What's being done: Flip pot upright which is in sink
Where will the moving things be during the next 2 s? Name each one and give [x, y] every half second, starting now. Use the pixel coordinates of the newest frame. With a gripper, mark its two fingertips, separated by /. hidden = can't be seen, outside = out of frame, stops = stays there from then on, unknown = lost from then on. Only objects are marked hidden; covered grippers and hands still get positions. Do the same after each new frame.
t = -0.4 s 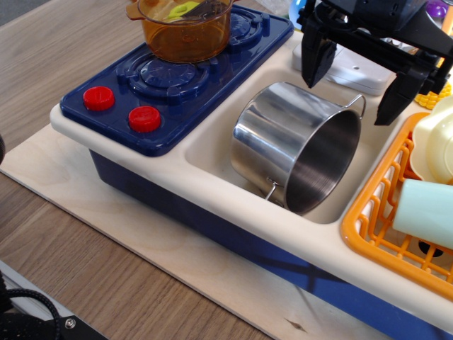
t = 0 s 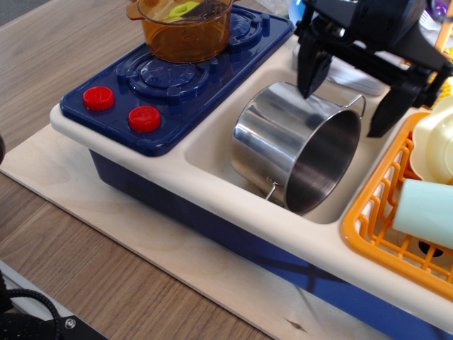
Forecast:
stainless steel pot: [297, 147] [295, 147] [292, 144] [304, 145] [308, 160]
black robot gripper: [305, 98]/[370, 137] [283, 89]/[328, 143] [279, 95]/[311, 132] [261, 106]/[275, 118] [260, 112]/[278, 129]

